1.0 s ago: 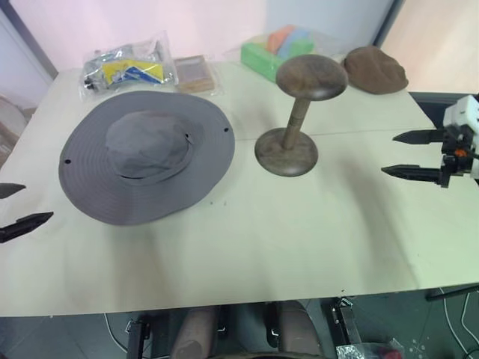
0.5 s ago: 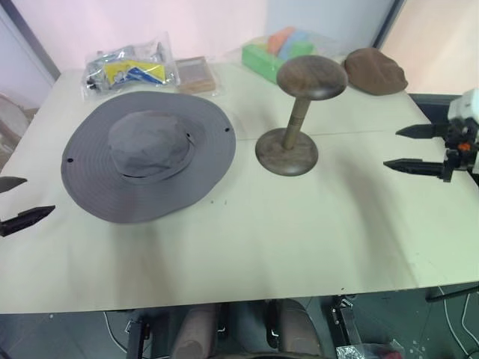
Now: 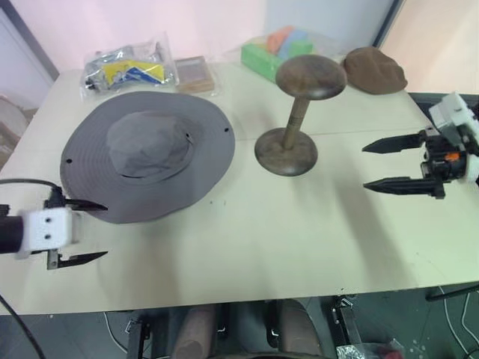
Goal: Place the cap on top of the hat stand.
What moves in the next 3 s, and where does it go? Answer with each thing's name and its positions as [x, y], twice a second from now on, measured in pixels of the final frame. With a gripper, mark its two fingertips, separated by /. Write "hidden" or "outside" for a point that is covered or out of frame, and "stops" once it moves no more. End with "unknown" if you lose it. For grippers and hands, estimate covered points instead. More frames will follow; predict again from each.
gray wide-brimmed hat: [147, 154] [156, 150] [169, 136] [213, 72] [368, 48] [320, 122] [321, 121]
left gripper: [108, 209]/[108, 252] [136, 177]/[132, 211] [148, 165]/[150, 172] [169, 78]/[172, 85] [291, 31]/[290, 37] [272, 119]/[270, 125] [273, 128]/[269, 135]
right gripper: [362, 150]/[363, 185] [345, 150]/[350, 196] [349, 136]/[349, 182] [407, 88]/[393, 132] outside outside outside

